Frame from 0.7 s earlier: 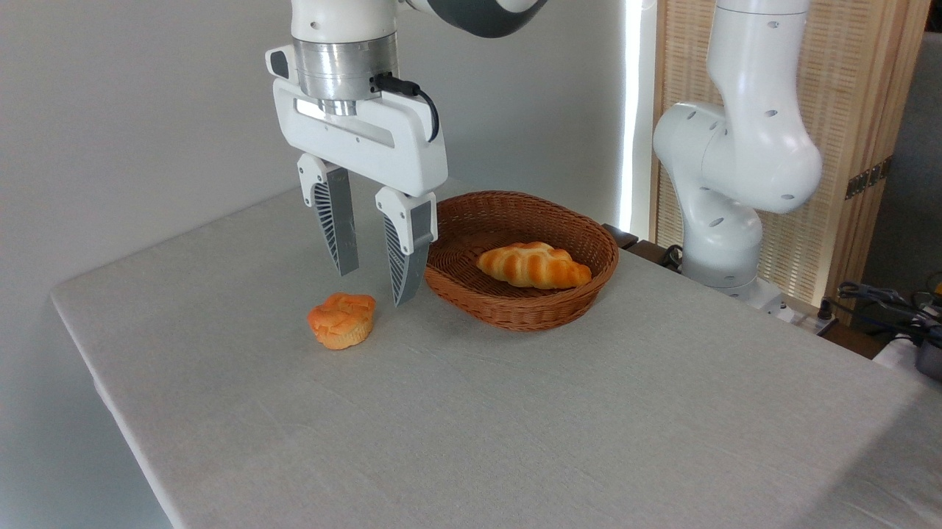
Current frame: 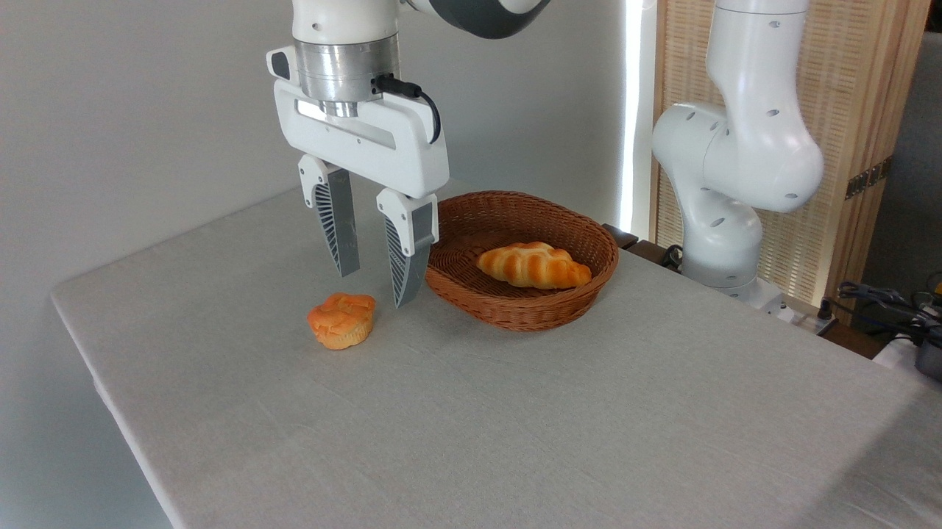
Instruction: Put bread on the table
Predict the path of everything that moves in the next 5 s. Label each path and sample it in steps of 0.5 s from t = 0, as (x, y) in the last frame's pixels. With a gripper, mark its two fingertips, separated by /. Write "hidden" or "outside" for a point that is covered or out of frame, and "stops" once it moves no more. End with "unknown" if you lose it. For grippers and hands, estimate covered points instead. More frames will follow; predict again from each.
long braided bread: (534, 266) (534, 266) (534, 266) (534, 266) (534, 266) (534, 266) (534, 266) (534, 266) (534, 266) (534, 266) (507, 247)
robot gripper: (344, 276)/(399, 307) (398, 260)/(433, 291) (451, 245)/(467, 275) (490, 236)/(493, 268) (508, 237)/(506, 274) (526, 239)/(519, 279) (536, 241)/(527, 284) (534, 245)/(525, 288) (533, 245)/(522, 284) (532, 247)/(522, 278) (505, 230)/(495, 253)

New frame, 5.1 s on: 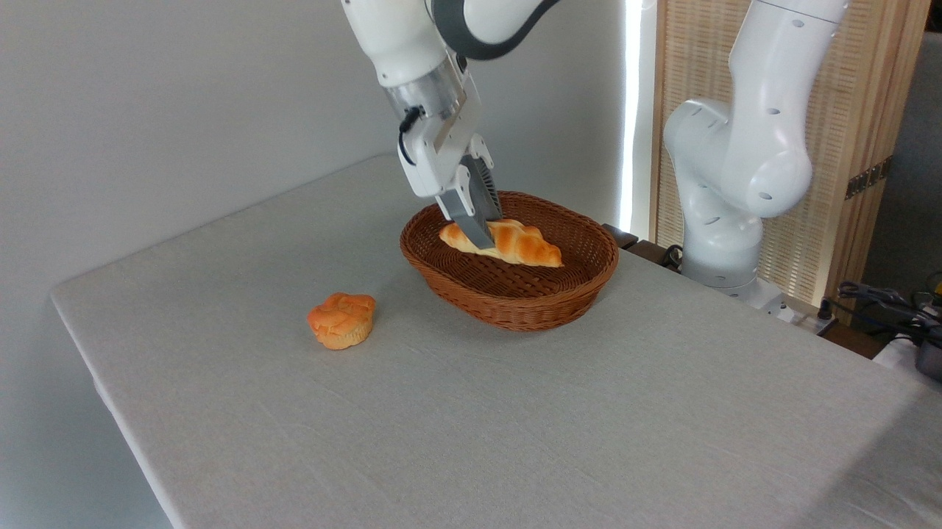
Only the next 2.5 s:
long braided bread: (500, 242) (430, 267) (388, 301) (367, 323) (361, 338) (361, 338)
robot gripper: (499, 225)/(489, 247) (427, 247)/(421, 273) (385, 281)/(379, 309) (354, 286)/(357, 319) (331, 270)/(349, 313) (351, 253)/(393, 291)

